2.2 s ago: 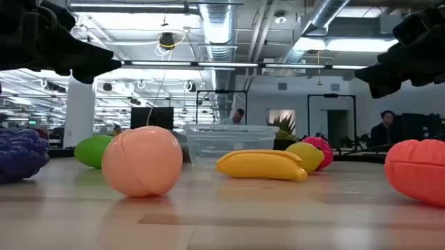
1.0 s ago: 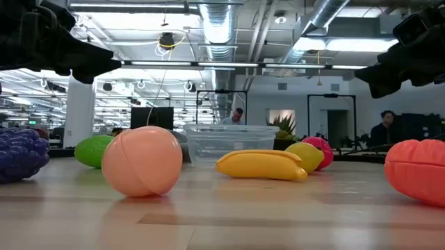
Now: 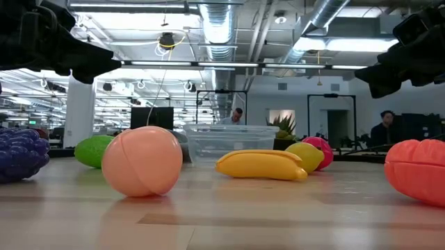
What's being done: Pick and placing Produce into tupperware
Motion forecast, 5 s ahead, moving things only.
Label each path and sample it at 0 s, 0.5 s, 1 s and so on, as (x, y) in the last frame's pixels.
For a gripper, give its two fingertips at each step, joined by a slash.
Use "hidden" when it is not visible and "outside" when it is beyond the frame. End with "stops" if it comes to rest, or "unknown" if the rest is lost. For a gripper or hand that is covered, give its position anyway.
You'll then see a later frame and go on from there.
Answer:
robot's left gripper: (121, 66)/(113, 59) (121, 67)/(113, 57) (121, 67)/(113, 57) (121, 67)/(113, 57) (121, 67)/(113, 57) (121, 67)/(113, 57) (121, 67)/(113, 57) (121, 64)/(114, 55) (122, 58)/(116, 40) outside (123, 5)/outside
robot's right gripper: (379, 60)/(356, 75) (379, 60)/(356, 75) (379, 60)/(356, 75) (379, 60)/(356, 75) (379, 60)/(356, 75) (379, 60)/(356, 75) (379, 60)/(356, 75) (378, 57)/(356, 75) (375, 44)/(355, 69) outside outside

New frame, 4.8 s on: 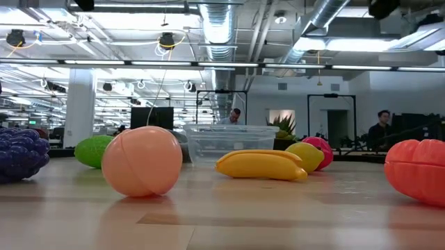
robot's left gripper: outside (132, 24)/(130, 0) outside (148, 5)/outside (141, 4)/outside (114, 51)/(105, 24) (113, 91)/(100, 81) (106, 112)/(93, 106) (111, 130)/(99, 127) (111, 155)/(97, 158) (121, 161)/(106, 164)
robot's right gripper: outside outside outside outside outside outside/(304, 3) outside/(315, 33) (331, 34)/(328, 59) (335, 40)/(332, 64) stops

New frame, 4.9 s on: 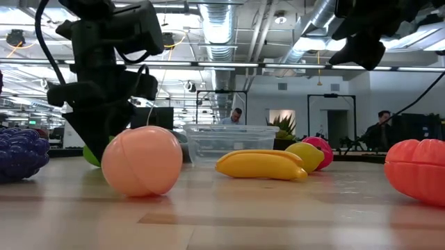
green toy fruit: (104, 151) (103, 151) (111, 142) (131, 119) (152, 96) (182, 83) (199, 93) (209, 103) (217, 109) (225, 114) (234, 119)
robot's left gripper: (120, 160)/(106, 163) (115, 162)/(99, 165) (112, 162)/(99, 165) (126, 151)/(115, 152) (151, 118)/(145, 115) (188, 92)/(188, 87) (204, 104)/(206, 100) (211, 114)/(213, 110) (222, 110)/(226, 106) (223, 111)/(227, 107) (236, 129)/(240, 126)
robot's right gripper: (334, 38)/(331, 63) (334, 38)/(331, 63) (334, 38)/(331, 63) (334, 38)/(331, 63) (334, 38)/(331, 63) (334, 35)/(332, 61) (331, 31)/(329, 57) (328, 29)/(326, 56) (324, 30)/(323, 56) (317, 31)/(317, 55) (316, 30)/(316, 53)

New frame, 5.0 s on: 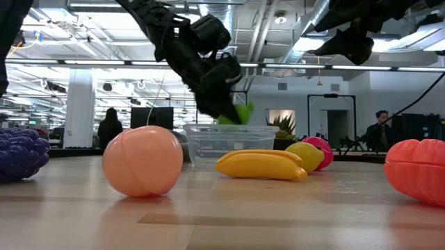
green toy fruit: (234, 119) (235, 129) (234, 135) (234, 141) (233, 147) (228, 149) (228, 150) (242, 150) (249, 150) (252, 151) (253, 151)
robot's left gripper: (236, 129)/(240, 126) (234, 137)/(239, 135) (231, 138)/(235, 137) (231, 139)/(234, 137) (230, 139)/(235, 137) (225, 141)/(230, 131) (224, 92)/(227, 74) (172, 41)/(171, 19) (131, 34)/(132, 13) (117, 22)/outside (116, 23)/outside
robot's right gripper: (316, 30)/(316, 53) (320, 32)/(320, 56) (320, 32)/(319, 56) (320, 32)/(319, 55) (320, 32)/(320, 56) (342, 70)/(345, 84) (340, 83)/(355, 95) (317, 95)/(338, 110) (311, 84)/(329, 100) (309, 106)/(328, 119) (300, 111)/(319, 125)

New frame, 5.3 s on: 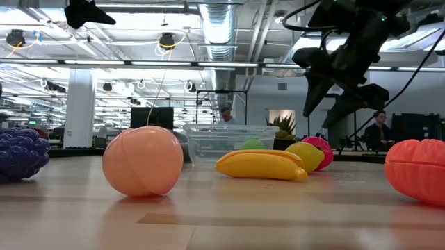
magenta toy fruit: (316, 153) (316, 153) (316, 153) (316, 153) (316, 153) (297, 152) stops
robot's left gripper: (116, 23)/outside (116, 24)/outside (116, 24)/(117, 0) (116, 25)/(118, 2) (116, 26)/(117, 3) (113, 28)/(115, 6) (113, 29)/(114, 7) (109, 33)/(113, 11) (108, 36)/(115, 16) stops
robot's right gripper: (304, 114)/(324, 127) (295, 108)/(313, 122) (297, 110)/(315, 125) (303, 114)/(322, 128) (305, 117)/(326, 130) (303, 132)/(326, 142) (292, 122)/(311, 133) (298, 124)/(307, 132) (328, 125)/(327, 130) (320, 121)/(322, 128) (310, 117)/(314, 128)

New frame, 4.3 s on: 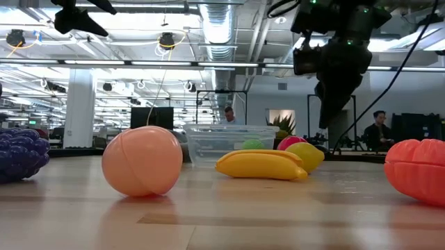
robot's right gripper: (323, 122)/(322, 127) (317, 121)/(321, 129) (294, 110)/(303, 124) (294, 115)/(305, 129) (282, 127)/(297, 138) (286, 145)/(303, 151) (279, 148)/(297, 153) (283, 151)/(302, 154) (293, 160)/(311, 159) (292, 169)/(310, 165) (293, 168)/(308, 165)

